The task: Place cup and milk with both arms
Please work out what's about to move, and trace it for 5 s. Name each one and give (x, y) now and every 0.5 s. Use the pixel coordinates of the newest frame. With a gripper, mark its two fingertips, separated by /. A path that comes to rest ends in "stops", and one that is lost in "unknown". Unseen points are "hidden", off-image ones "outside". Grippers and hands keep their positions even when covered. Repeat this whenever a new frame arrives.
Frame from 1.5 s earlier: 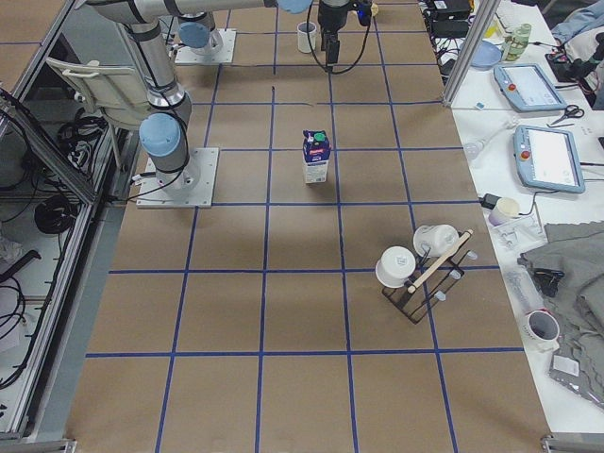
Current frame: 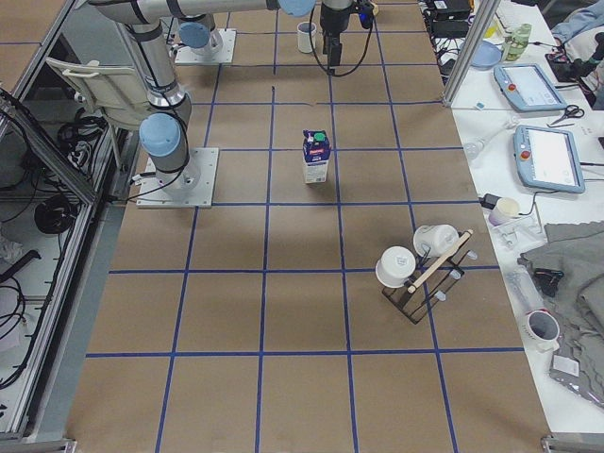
robot's left gripper: outside outside outside outside outside outside (309, 1)/(317, 10) (304, 12)/(312, 22) (302, 20)/(310, 30) (303, 26)/(308, 32) (313, 25)/(314, 26)
robot's right gripper: (327, 56)/(330, 75) (327, 56)/(330, 75) (327, 56)/(330, 75) (327, 56)/(330, 75) (327, 57)/(330, 75) (326, 57)/(330, 75) (326, 57)/(330, 75) (327, 57)/(330, 76) (331, 77)/(336, 94) (327, 115)/(332, 134) (316, 129)/(321, 149)

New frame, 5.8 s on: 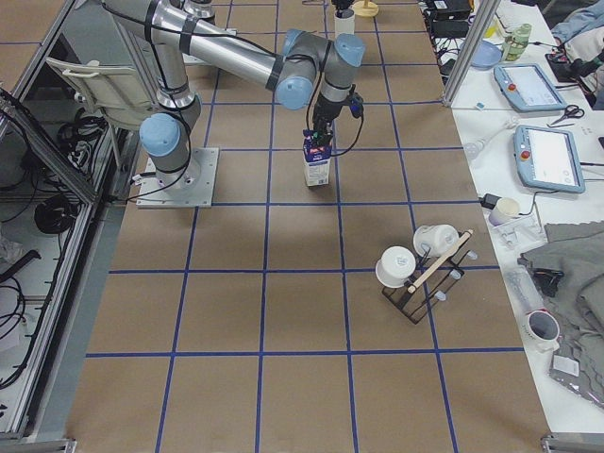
blue and white milk carton: (317, 160) (330, 148) (344, 138) (360, 130) (367, 119) (359, 105) (354, 102) (349, 99) stops
white cup: (344, 25) hidden hidden hidden (348, 90) (346, 92) hidden hidden hidden hidden hidden
robot's left gripper: (341, 20)/(342, 21) (348, 36)/(349, 37) (350, 59)/(351, 60) (346, 76)/(347, 76) (343, 81)/(344, 82) (343, 63)/(354, 72) (351, 25)/(359, 35) (348, 4)/(355, 14) outside outside outside
robot's right gripper: (314, 139)/(316, 147) (324, 127)/(325, 134) (340, 113)/(341, 121) (362, 107)/(364, 115) (365, 95)/(367, 103) (356, 82)/(356, 89) (348, 74)/(348, 80) (346, 76)/(347, 83) (345, 80)/(346, 87) (352, 65)/(354, 79) (350, 44)/(350, 62)

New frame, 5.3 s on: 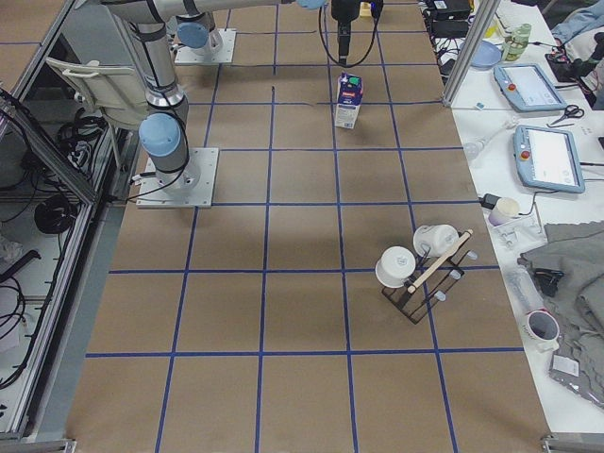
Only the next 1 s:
robot's right gripper: (342, 48)/(342, 66) (327, 55)/(328, 73) (327, 55)/(328, 73)

